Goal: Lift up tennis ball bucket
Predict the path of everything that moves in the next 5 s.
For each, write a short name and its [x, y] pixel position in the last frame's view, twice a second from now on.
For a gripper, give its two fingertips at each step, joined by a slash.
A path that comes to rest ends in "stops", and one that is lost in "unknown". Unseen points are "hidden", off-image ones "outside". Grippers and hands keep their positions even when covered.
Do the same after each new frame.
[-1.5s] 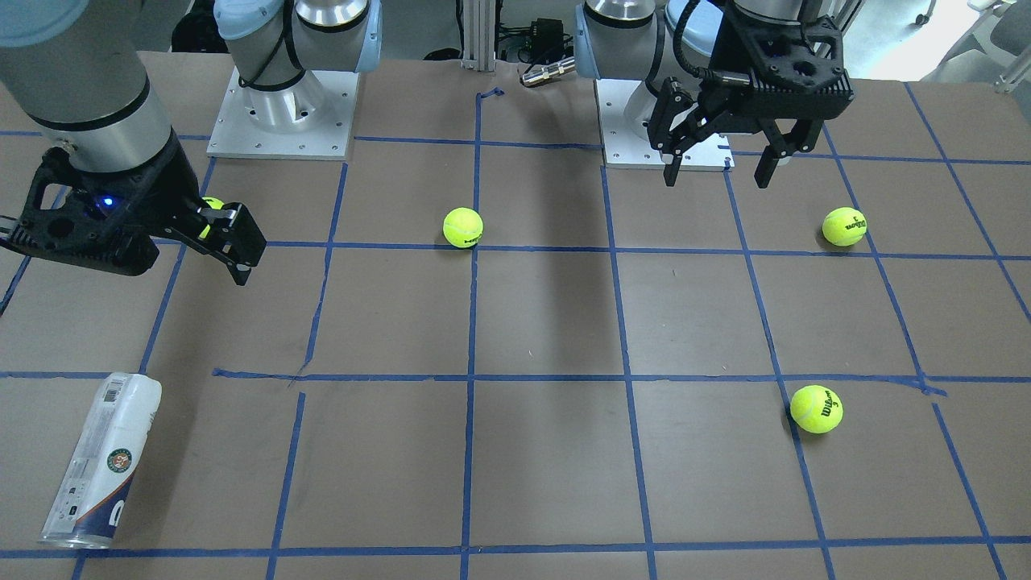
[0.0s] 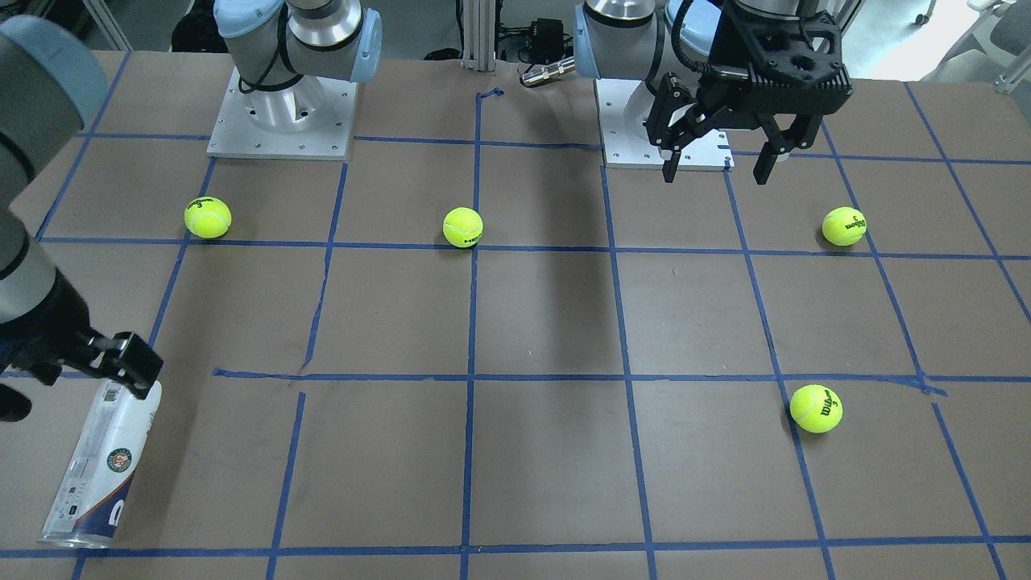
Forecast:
white tennis ball can: [103, 459] [103, 459] [103, 459] [104, 459] [105, 459] [104, 458] [111, 453] [161, 438] [243, 423] [333, 407] [424, 392]
robot's right gripper: [147, 386]/[62, 373] [102, 501]/[24, 486] [101, 533]/[26, 523] [122, 532]/[50, 530] [125, 530]/[59, 531] [125, 527]/[68, 529] [121, 524]/[64, 528] [189, 499]/[133, 515] [310, 476]/[257, 509] [423, 440]/[386, 485] [501, 400]/[484, 444]

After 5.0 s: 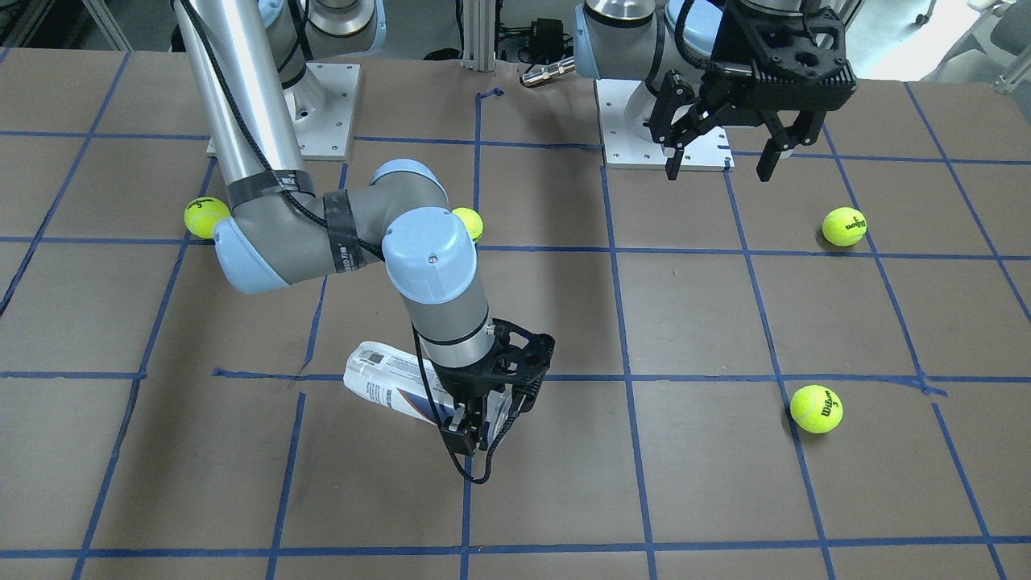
white tennis ball can: [424, 392] [461, 386] [498, 380] [529, 371] [544, 366] [546, 371] [548, 377] stops
robot's left gripper: [757, 178]/[674, 177] [757, 178]/[674, 176] [757, 178]/[674, 176] [758, 178]/[674, 176] [758, 178]/[675, 177] [757, 179]/[674, 177] [756, 180]/[672, 178] [749, 189]/[667, 186] [723, 219]/[647, 214] [675, 315]/[608, 303] [668, 389]/[613, 374]
robot's right gripper: [501, 400]/[484, 444] [548, 387]/[543, 429] [572, 365]/[575, 406] [597, 349]/[600, 390] [605, 342]/[609, 384] [604, 339]/[612, 392] [587, 356]/[590, 413] [525, 379]/[510, 445] [426, 361]/[385, 433] [356, 313]/[287, 376] [301, 267]/[213, 310]

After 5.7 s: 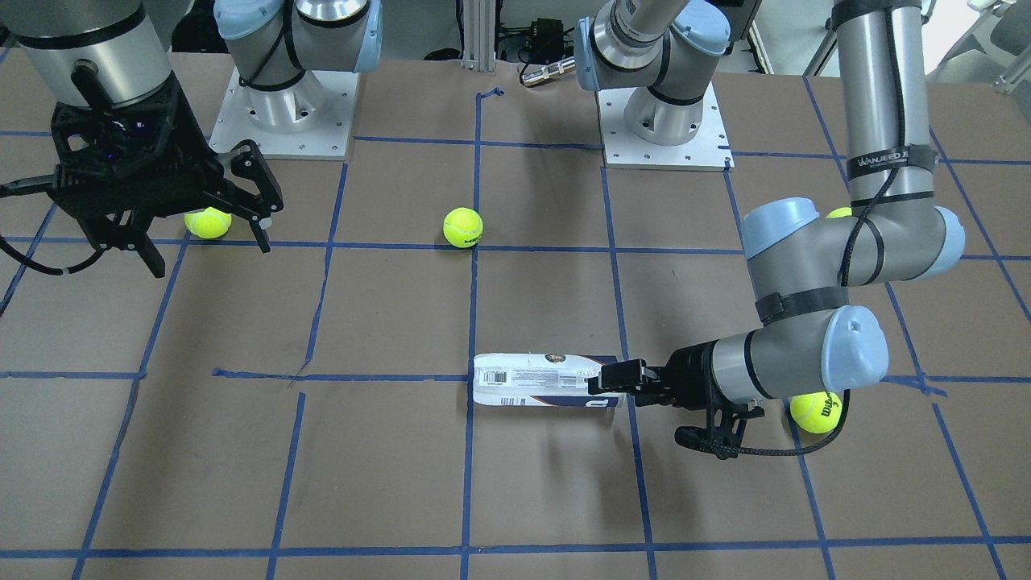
white tennis ball can: [549, 380] [549, 380] [549, 380] [548, 380] [545, 380] [543, 380] [542, 379] [547, 383] [557, 402] [569, 414] [583, 414]
robot's left gripper: [631, 398]/[588, 387] [623, 382]/[582, 375] [624, 379]/[590, 376] [629, 374]/[602, 370] [605, 378]/[581, 372] [595, 378]/[571, 372] [582, 378]/[578, 377] [573, 365]/[573, 365] [550, 348]/[550, 348] [574, 387]/[574, 387] [570, 385]/[570, 385]

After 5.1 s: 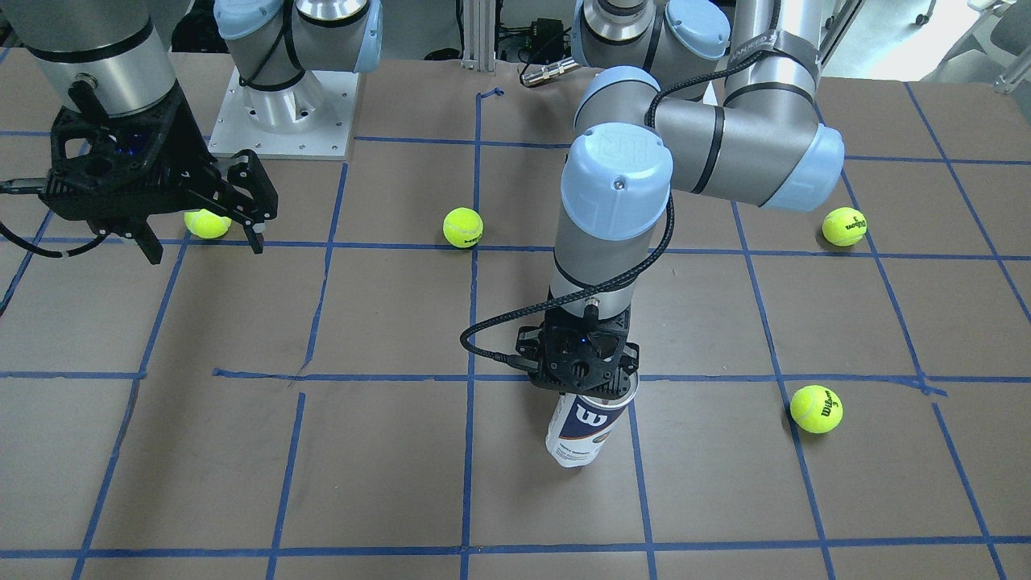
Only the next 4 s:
robot's left gripper: [566, 389]/[566, 389] [562, 391]/[553, 389] [583, 357]/[524, 347] [627, 260]/[543, 248] [697, 182]/[615, 178] [745, 166]/[662, 164] [737, 170]/[656, 167] stops

